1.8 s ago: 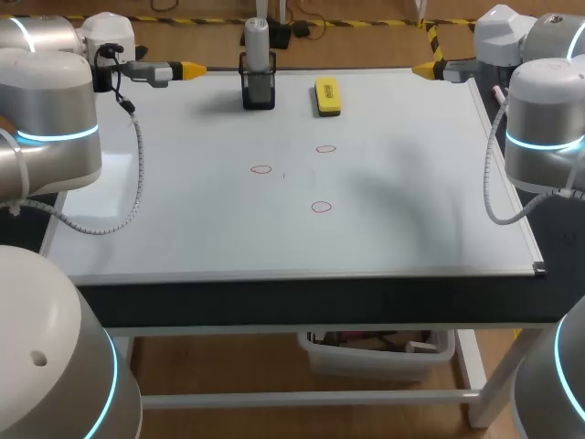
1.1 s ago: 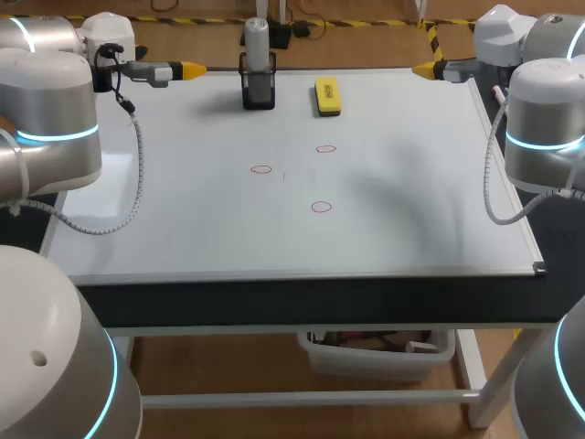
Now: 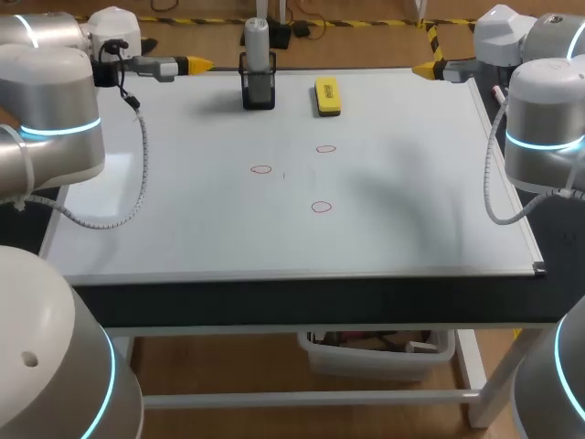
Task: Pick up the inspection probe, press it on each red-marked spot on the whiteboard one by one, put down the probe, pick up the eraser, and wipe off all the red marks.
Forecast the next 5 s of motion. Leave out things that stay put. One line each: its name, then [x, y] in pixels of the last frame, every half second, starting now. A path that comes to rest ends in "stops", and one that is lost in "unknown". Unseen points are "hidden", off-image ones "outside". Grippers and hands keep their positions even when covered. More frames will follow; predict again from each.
robot's left gripper: [182, 51] [191, 38] [203, 29] [210, 24] [223, 28] [240, 32] [255, 36] [266, 37] [268, 37] [264, 38] [261, 38]

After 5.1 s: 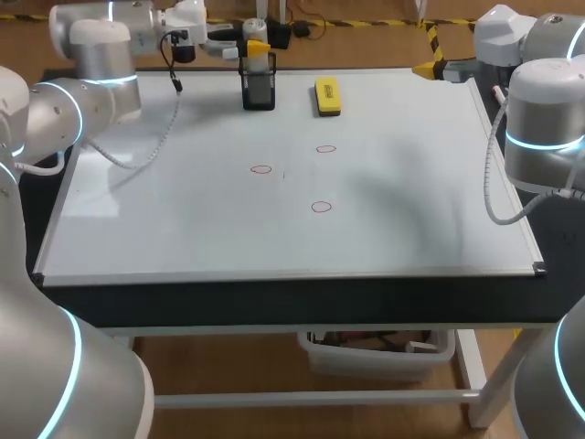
grey cylindrical inspection probe: [258, 60] [259, 52] [257, 38] [255, 23] [241, 12] [214, 16] [182, 28] [166, 41] [165, 50] stops
robot's left gripper: [261, 37] [263, 27] [260, 9] outside outside outside outside [167, 11] [166, 23] stops

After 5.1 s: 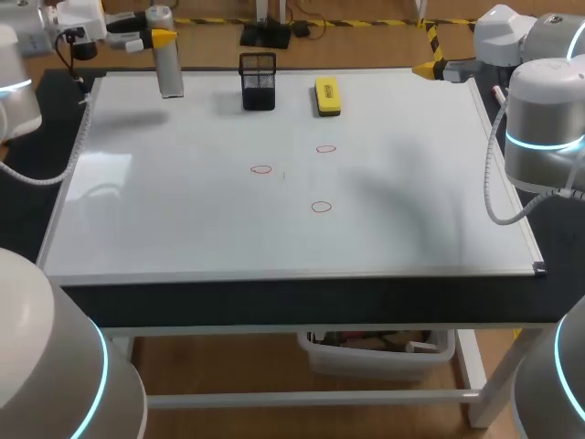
robot's right gripper: [443, 49] [443, 49] [463, 43] [470, 28] [456, 27] [440, 29] [426, 30] [416, 33] [410, 36] [399, 31] [384, 39]

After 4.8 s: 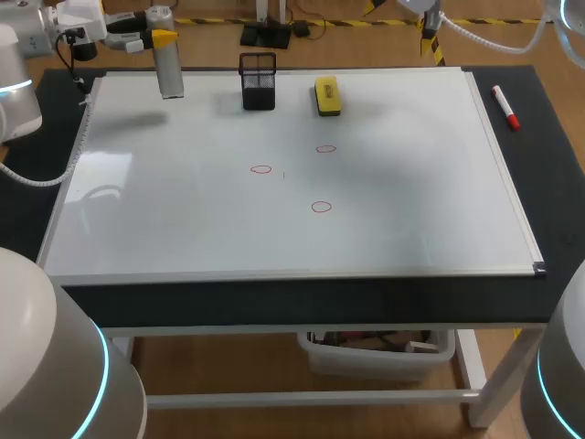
robot's right gripper: [393, 36] [370, 43] [362, 42] [356, 49] [343, 58] [334, 70] [329, 84] [328, 90] [330, 92] stops

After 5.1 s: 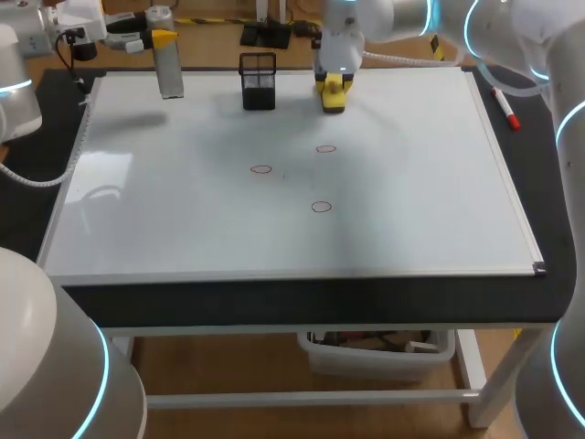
grey cylindrical inspection probe: [165, 52] [165, 52] [165, 52] [165, 52] [165, 52] [165, 52] [165, 52] [165, 52] [165, 52] [175, 54] [194, 61]
yellow whiteboard eraser: [334, 92] [352, 91] [378, 94] [393, 96] [408, 98] [417, 100] stops
robot's left gripper: [166, 24] [166, 24] [166, 24] [166, 24] [166, 24] [166, 24] [166, 24] [166, 24] [166, 24] [170, 25] [194, 33]
robot's right gripper: [334, 88] [352, 87] [379, 90] [398, 91] [414, 94] [424, 97] stops

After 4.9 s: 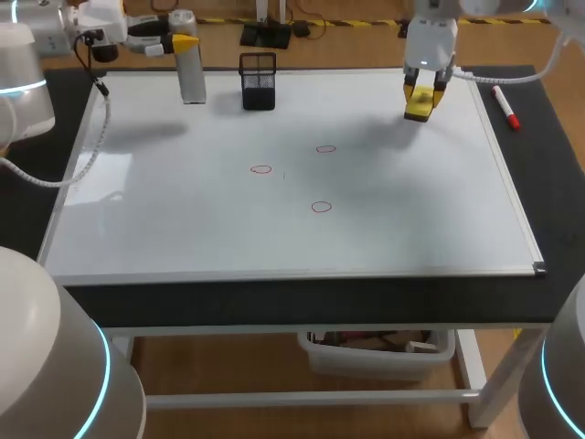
grey cylindrical inspection probe: [188, 57] [215, 80] [234, 100] [242, 110] [250, 121] [254, 126] [256, 127] [256, 127] [255, 127] [241, 114] [217, 93]
robot's left gripper: [190, 29] [217, 52] [237, 71] [249, 88] [255, 97] [258, 98] [259, 101] [260, 102] [260, 102] [255, 90] [233, 63]

